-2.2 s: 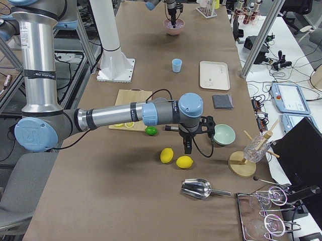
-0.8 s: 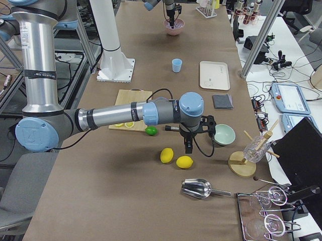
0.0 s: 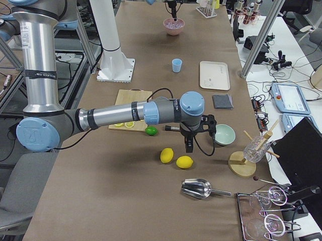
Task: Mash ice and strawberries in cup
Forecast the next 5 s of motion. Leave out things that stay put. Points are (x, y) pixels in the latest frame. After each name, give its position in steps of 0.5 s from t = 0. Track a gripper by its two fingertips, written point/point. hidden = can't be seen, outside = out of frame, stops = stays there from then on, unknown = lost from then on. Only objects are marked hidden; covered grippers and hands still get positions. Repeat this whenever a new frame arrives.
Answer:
ice cube: (175, 20) (186, 21) (183, 35) (179, 50) (177, 59) hidden hidden hidden hidden hidden hidden
robot's left gripper: (177, 20)/(177, 22) (187, 21)/(187, 22) (188, 38)/(189, 38) (179, 54)/(180, 55) (178, 60)/(178, 61) (177, 55)/(178, 59) (182, 39)/(182, 44) (186, 24)/(186, 29) (186, 19)/(186, 25) stops
robot's right gripper: (187, 132)/(188, 150) (187, 132)/(188, 149) (187, 132)/(188, 149) (187, 132)/(189, 149) (187, 132)/(188, 149) (188, 130)/(190, 147) (199, 105)/(201, 119) (193, 97)/(196, 109) (189, 106)/(192, 117) (186, 107)/(189, 118) (182, 107)/(186, 117)

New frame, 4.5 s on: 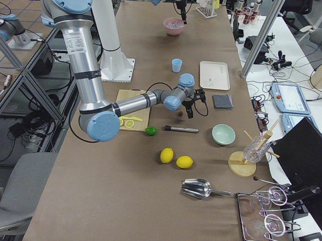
strawberry: (180, 114) (180, 114) (180, 114) (182, 110) (188, 96) (187, 76) (182, 53) (180, 56) (177, 60) (176, 62) hidden
robot's left gripper: (187, 19)/(187, 25) (187, 19)/(187, 24) (187, 18)/(187, 23) (187, 18)/(187, 23) (187, 17)/(187, 23) (187, 12)/(188, 17) (185, 7)/(187, 12) stops
robot's right gripper: (186, 107)/(189, 118) (182, 107)/(186, 117) (181, 109)/(183, 118) (181, 111)/(182, 115) (187, 99)/(189, 103) (189, 69)/(191, 73) (184, 50)/(185, 54) (178, 52)/(179, 55) (176, 58)/(178, 61) (175, 59)/(177, 63) (178, 54)/(181, 64)

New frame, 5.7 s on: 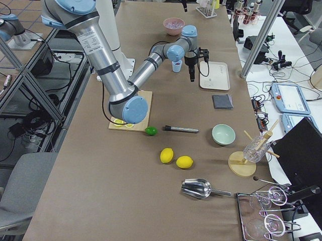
steel muddler with black tip: (182, 130) (182, 130) (182, 130) (182, 130) (182, 130) (182, 129) (190, 116) (197, 104) (196, 88) (194, 72) (192, 55)
robot's left gripper: (186, 7)/(187, 12) (188, 8)/(187, 14) (189, 9)/(189, 14) (189, 9)/(189, 14) (190, 9)/(189, 14) (190, 9)/(190, 14) (190, 9)/(190, 14) (190, 8)/(190, 14) outside/(194, 5) outside outside
robot's right gripper: (192, 72)/(193, 82) (189, 102)/(191, 113) (191, 115)/(192, 127) (193, 120)/(194, 131) (193, 122)/(194, 134) (192, 125)/(193, 133) (195, 124)/(196, 127) (208, 104)/(208, 107) (216, 75)/(217, 78) (209, 58)/(212, 61) (198, 45)/(201, 48)

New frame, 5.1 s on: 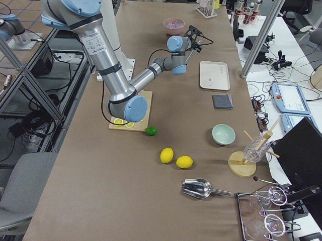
steel muddler with black tip: (192, 53) (187, 50) (183, 46) (183, 47) (183, 48) (183, 50) (182, 54) (183, 46) (181, 47) (180, 50) (179, 52)
robot's right gripper: (197, 44)/(200, 47) (188, 35)/(191, 37) (186, 38)/(189, 41) (187, 39)/(190, 41) (187, 40)/(190, 42) (185, 41)/(188, 43) (184, 45)/(187, 47) (185, 37)/(188, 39) (187, 34)/(190, 36) (184, 40)/(187, 42) (182, 44)/(184, 46)

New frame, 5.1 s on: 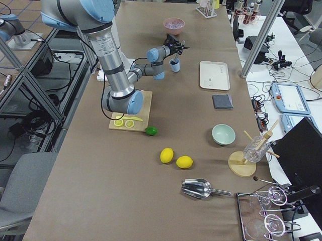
steel muddler with black tip: (179, 53) (183, 49) (188, 45) (198, 41) (205, 65) (206, 92) (199, 104) (192, 113) (188, 118) (185, 123) (186, 124)
robot's right gripper: (182, 45)/(184, 47) (183, 45)/(185, 47) (191, 35)/(194, 37) (202, 29)/(204, 31) (217, 53)/(219, 56) (218, 89)/(219, 92) (209, 105)/(210, 109) (201, 116)/(202, 119) (197, 122)/(197, 125) (196, 123)/(197, 126) (197, 125)/(198, 130)

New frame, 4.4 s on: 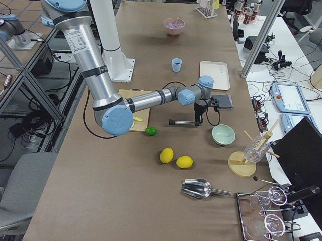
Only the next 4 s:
robot's left gripper: outside/(187, 1) outside/(187, 1) outside/(187, 1) outside/(188, 2) (185, 0)/(185, 4) outside/(185, 2) outside/(187, 2) outside outside
robot's right gripper: (196, 123)/(197, 126) (197, 126)/(197, 129) (201, 120)/(203, 131) (208, 117)/(210, 130) (192, 134)/(194, 149) (173, 158)/(174, 176) (170, 163)/(170, 182) stops

